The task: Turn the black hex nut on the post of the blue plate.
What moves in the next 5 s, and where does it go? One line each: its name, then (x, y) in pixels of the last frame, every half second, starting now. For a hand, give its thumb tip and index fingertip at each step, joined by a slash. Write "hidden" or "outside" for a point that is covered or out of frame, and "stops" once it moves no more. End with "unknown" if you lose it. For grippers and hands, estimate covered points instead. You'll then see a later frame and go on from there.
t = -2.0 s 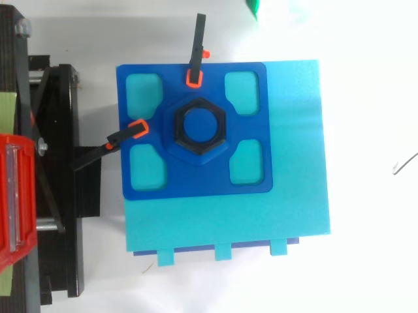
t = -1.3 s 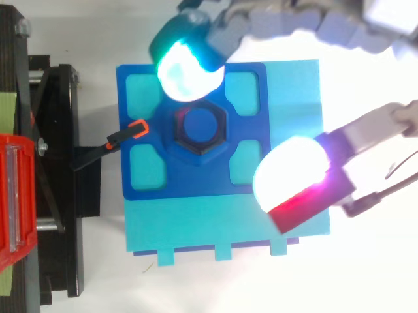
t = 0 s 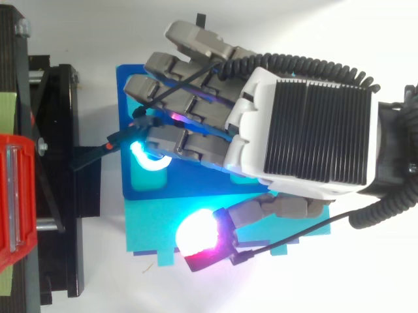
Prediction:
five-fingered robot hand: (191, 233)/(154, 158) (197, 224)/(163, 152) (200, 206)/(164, 138) (208, 179)/(167, 113) (210, 160)/(174, 96) (175, 187)/(138, 119) (159, 225)/(123, 154) (165, 235)/(134, 167) (180, 225)/(150, 162) (191, 211)/(161, 152) (188, 213)/(159, 150)

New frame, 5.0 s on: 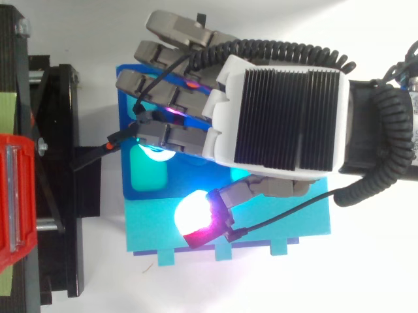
five-fingered robot hand: (188, 213)/(159, 150) (204, 198)/(163, 148) (209, 176)/(168, 127) (207, 165)/(171, 103) (194, 179)/(160, 115) (180, 226)/(144, 158) (180, 233)/(148, 166) (187, 217)/(153, 152) (194, 200)/(158, 138) (201, 183)/(163, 125) (215, 151)/(176, 93)

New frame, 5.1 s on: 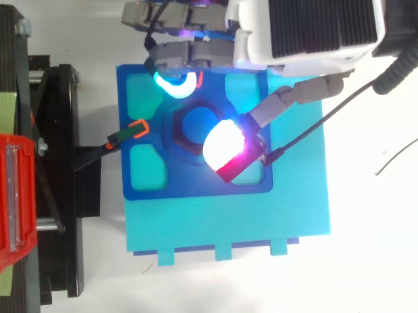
five-fingered robot hand: (218, 145)/(178, 87) (199, 178)/(159, 115) (181, 208)/(142, 143) (183, 211)/(144, 147) (191, 208)/(152, 145) (198, 200)/(158, 140) (205, 179)/(161, 120) (209, 163)/(165, 105) (201, 175)/(154, 114) (195, 198)/(147, 135) (200, 204)/(151, 142)

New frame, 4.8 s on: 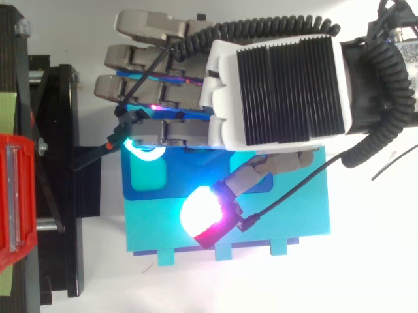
five-fingered robot hand: (195, 211)/(148, 149) (208, 193)/(157, 133) (216, 176)/(163, 118) (215, 181)/(152, 117) (205, 201)/(135, 145) (208, 197)/(147, 147) (211, 188)/(154, 137) (214, 178)/(158, 126) (217, 169)/(162, 115) (223, 160)/(168, 106) (222, 164)/(164, 109)

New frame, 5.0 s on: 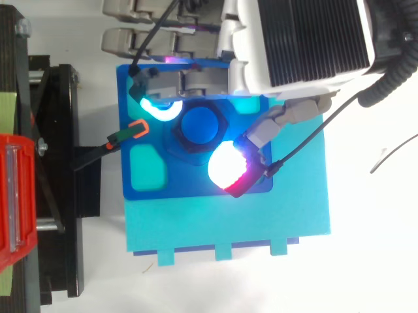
five-fingered robot hand: (222, 164)/(164, 109) (212, 184)/(155, 129) (208, 200)/(147, 150) (210, 204)/(152, 156) (209, 204)/(150, 156) (216, 186)/(157, 137) (224, 172)/(163, 118) (224, 173)/(161, 114) (212, 184)/(147, 130) (210, 182)/(149, 136) (212, 176)/(155, 136)

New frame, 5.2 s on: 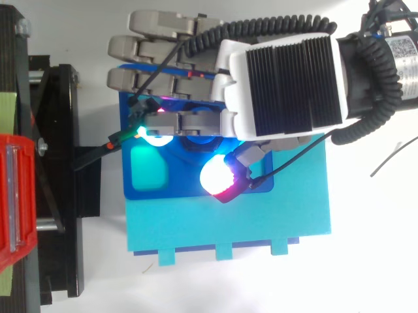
five-fingered robot hand: (213, 173)/(157, 134) (214, 170)/(157, 132) (214, 169)/(157, 132) (212, 174)/(157, 134) (214, 182)/(157, 134) (210, 171)/(156, 134) (210, 170)/(157, 134) (211, 180)/(153, 137) (263, 183)/(192, 131) (327, 183)/(243, 123) (366, 184)/(273, 117)

